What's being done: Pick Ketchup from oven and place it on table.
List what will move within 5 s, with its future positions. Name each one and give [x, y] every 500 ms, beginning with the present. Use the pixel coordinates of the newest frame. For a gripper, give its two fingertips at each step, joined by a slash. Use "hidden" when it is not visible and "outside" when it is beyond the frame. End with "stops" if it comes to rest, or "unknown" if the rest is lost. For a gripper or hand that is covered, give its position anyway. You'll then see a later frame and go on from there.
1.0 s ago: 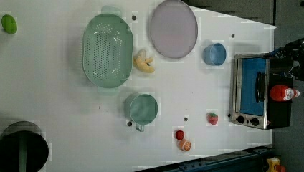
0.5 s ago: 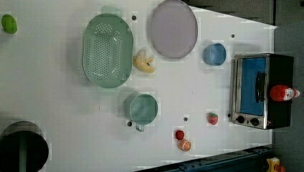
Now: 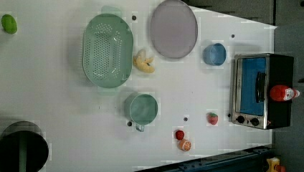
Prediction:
red ketchup bottle: [284, 93] [284, 93] [283, 93] [283, 91] [290, 90] [299, 87] [278, 71] [229, 83] [211, 81] [200, 85] [200, 85]
robot gripper: [298, 81]/[303, 102] outside outside [292, 82]/[291, 101] [294, 83]/[293, 98] outside outside [232, 73]/[239, 88] [212, 73]/[218, 87] [208, 72]/[217, 88] [260, 45]/[271, 68]

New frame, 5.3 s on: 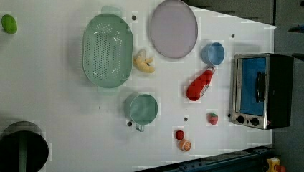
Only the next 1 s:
robot gripper: [289, 30]/[301, 57] [284, 45]/[295, 70] [280, 56]/[291, 80]

